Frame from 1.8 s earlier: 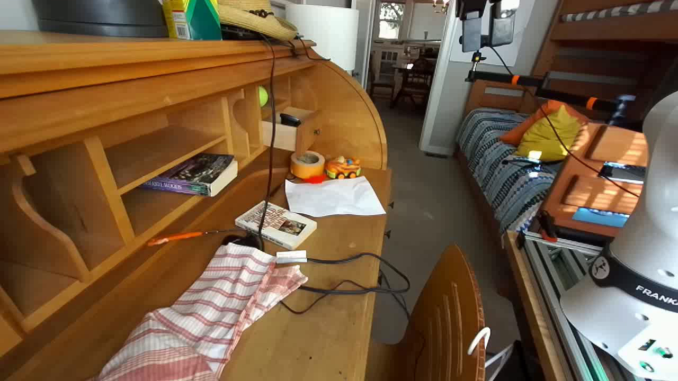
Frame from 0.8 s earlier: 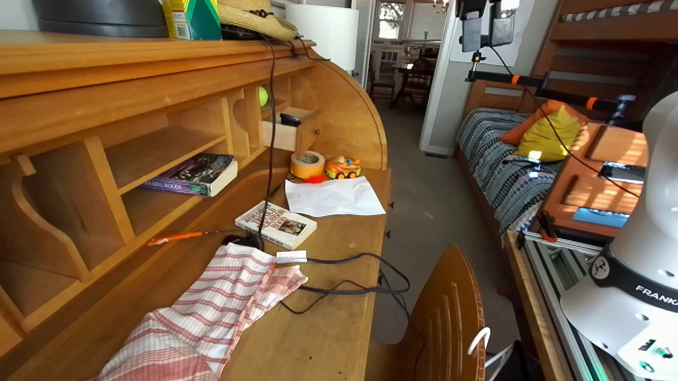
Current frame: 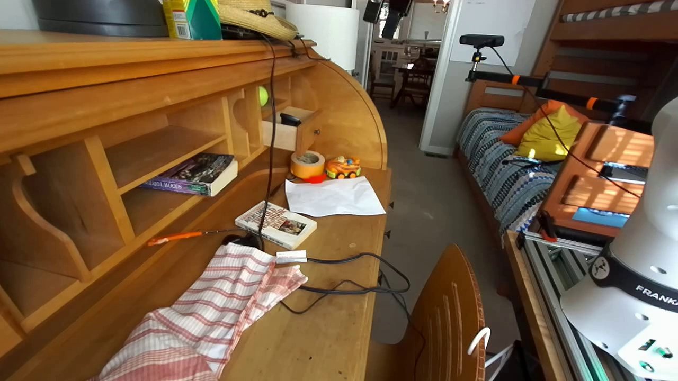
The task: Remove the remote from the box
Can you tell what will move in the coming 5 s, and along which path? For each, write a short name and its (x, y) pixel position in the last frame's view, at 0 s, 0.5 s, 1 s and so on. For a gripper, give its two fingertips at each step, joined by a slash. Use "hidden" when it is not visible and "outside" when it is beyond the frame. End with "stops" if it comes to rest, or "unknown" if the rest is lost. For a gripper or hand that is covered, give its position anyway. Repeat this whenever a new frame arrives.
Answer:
gripper: (387, 38)/(372, 24) (373, 48)/(350, 40) (372, 51)/(349, 52) (374, 71)/(359, 80) (361, 93)/(352, 109) (362, 101)/(353, 117) (327, 110)/(321, 130) (311, 107)/(299, 125) (299, 98)/(284, 113) (296, 109)/(281, 124) (299, 104)/(282, 117)

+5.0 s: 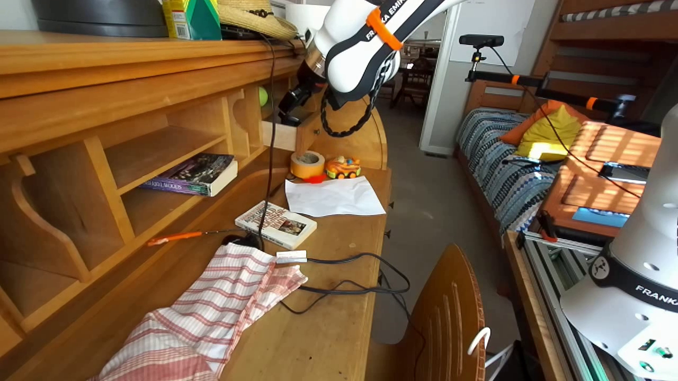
gripper: (299, 104)/(282, 117) (301, 104)/(283, 116) (297, 108)/(279, 122) (302, 107)/(284, 120) (296, 107)/(282, 117) (289, 88)/(282, 91) (288, 96)/(283, 98) (292, 110)/(289, 113) (300, 117)/(291, 128) (303, 112)/(289, 132) (298, 101)/(282, 119)

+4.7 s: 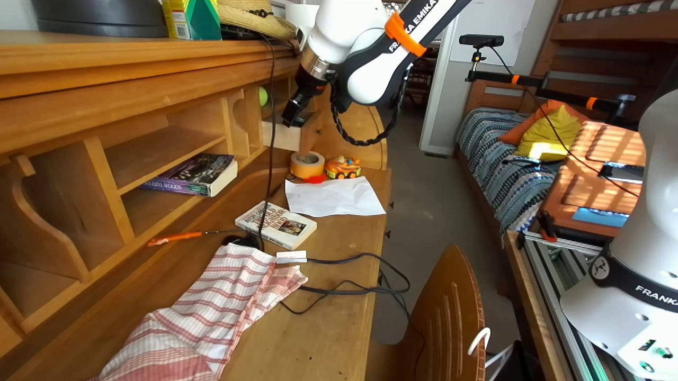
gripper: (301, 105)/(287, 124) (297, 102)/(281, 121) (299, 105)/(281, 123) (301, 106)/(281, 122) (307, 99)/(286, 113) (318, 93)/(296, 106) (305, 106)/(281, 116) (308, 111)/(285, 120) (312, 107)/(287, 115) (338, 106)/(315, 120) (343, 109)/(321, 125)

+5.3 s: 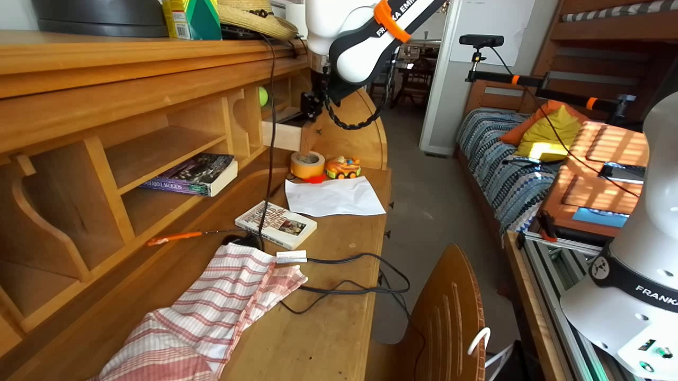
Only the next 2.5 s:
black remote: (299, 116) (298, 116) (300, 115) (308, 114) (315, 111) (322, 108)
gripper: (336, 104)/(313, 119) (326, 101)/(308, 112) (323, 103)/(308, 112) (335, 94)/(321, 105) (348, 83)/(334, 95) (353, 75)/(338, 87)

